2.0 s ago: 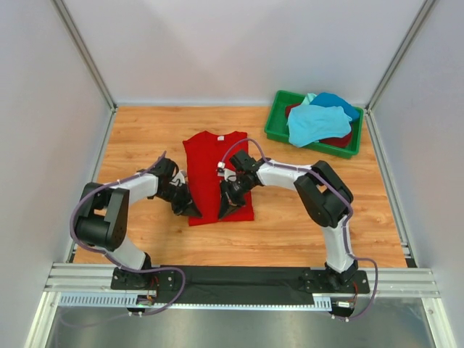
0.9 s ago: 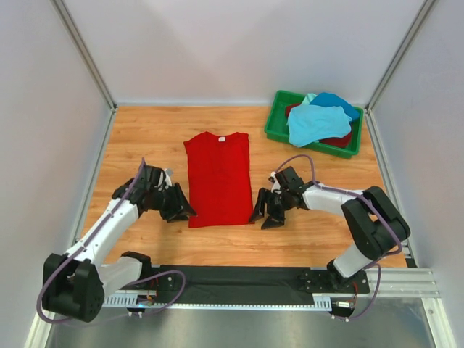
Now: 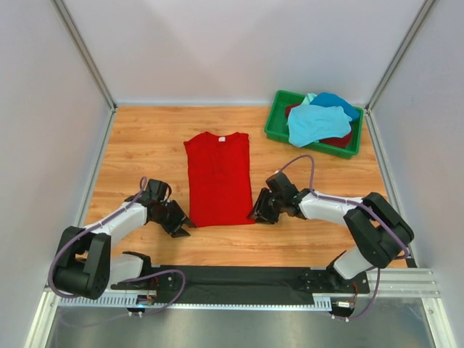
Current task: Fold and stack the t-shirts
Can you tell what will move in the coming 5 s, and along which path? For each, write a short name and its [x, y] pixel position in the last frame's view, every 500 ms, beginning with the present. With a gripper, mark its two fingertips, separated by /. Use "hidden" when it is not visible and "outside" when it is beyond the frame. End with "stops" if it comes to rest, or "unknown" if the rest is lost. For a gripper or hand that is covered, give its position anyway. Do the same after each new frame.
red t-shirt: [219, 180] [219, 180] [219, 180] [219, 180] [219, 181] [220, 187] [222, 196] [223, 204] [223, 198] [222, 191] [220, 186]
robot's left gripper: [188, 235]/[195, 227] [188, 235]/[195, 226] [186, 233]/[193, 224] [189, 231]/[196, 222] [193, 226]/[193, 226] [186, 232]/[186, 232] [185, 254]/[185, 254] [183, 218]/[183, 218] [188, 182]/[188, 182] [189, 162]/[193, 160] [181, 162]/[189, 159]
robot's right gripper: [248, 219]/[254, 222] [249, 219]/[257, 224] [247, 220]/[255, 225] [245, 220]/[251, 224] [246, 222]/[246, 222] [250, 237]/[250, 237] [254, 260]/[254, 260] [256, 223]/[256, 223] [253, 195]/[253, 195] [253, 171]/[257, 172] [252, 175]/[265, 178]

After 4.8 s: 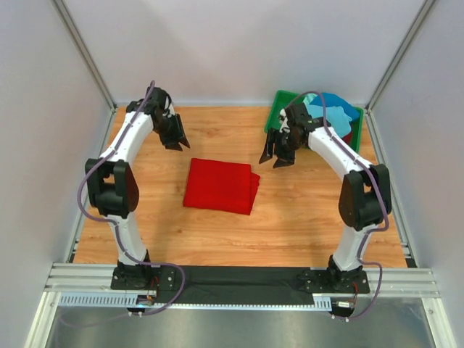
robot's left gripper: [182, 151]/[190, 147] [180, 185]/[188, 183] [182, 166]/[190, 163] [188, 157]/[195, 155] [194, 157]/[194, 157] [194, 154]/[194, 154] [197, 158]/[197, 158] [204, 175]/[204, 175] [193, 184]/[194, 184] [208, 179]/[208, 179] [205, 198]/[205, 198]
robot's right gripper: [260, 164]/[272, 168] [245, 189]/[255, 192] [240, 176]/[253, 178] [242, 171]/[254, 172] [245, 170]/[245, 170] [247, 179]/[247, 179] [259, 183]/[259, 183] [267, 187]/[281, 188] [244, 184]/[257, 190] [246, 180]/[252, 181] [233, 203]/[233, 203]

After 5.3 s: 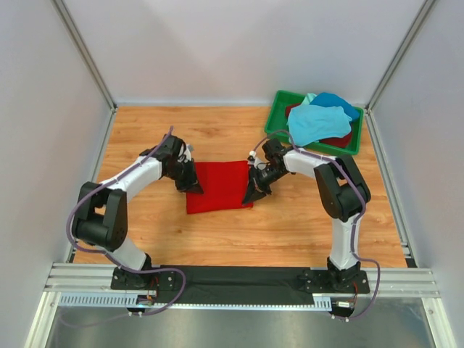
red t-shirt: [219, 186] [217, 189] [215, 193] [215, 193] [215, 193] [226, 193] [272, 197] [326, 207] [349, 219] [361, 226] [362, 226]
robot's left gripper: [203, 193]/[203, 193] [223, 206]/[223, 206] [204, 189]/[211, 188] [177, 195]/[187, 193] [174, 187]/[183, 184] [175, 193]/[183, 190] [182, 195]/[189, 192] [187, 194]/[193, 191] stops
robot's right gripper: [242, 205]/[242, 205] [244, 210]/[244, 210] [245, 199]/[255, 203] [237, 177]/[250, 179] [236, 177]/[249, 178] [240, 182]/[240, 182] [308, 203]/[308, 203] [354, 232]/[354, 232] [375, 247]/[375, 247] [385, 254]/[385, 254] [395, 235]/[399, 250]

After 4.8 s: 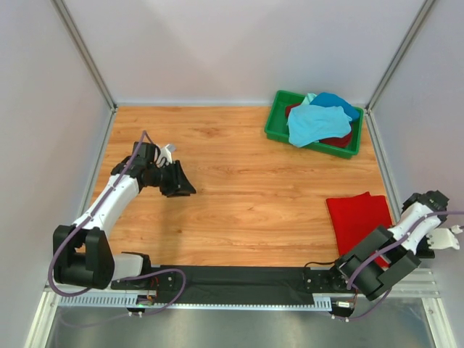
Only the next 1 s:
robot's left gripper: [189, 195]/[195, 192] [188, 195]/[195, 193] [189, 221]/[196, 218]
robot's right gripper: [392, 246]/[394, 260] [347, 173]/[361, 185] [262, 220]/[279, 222]

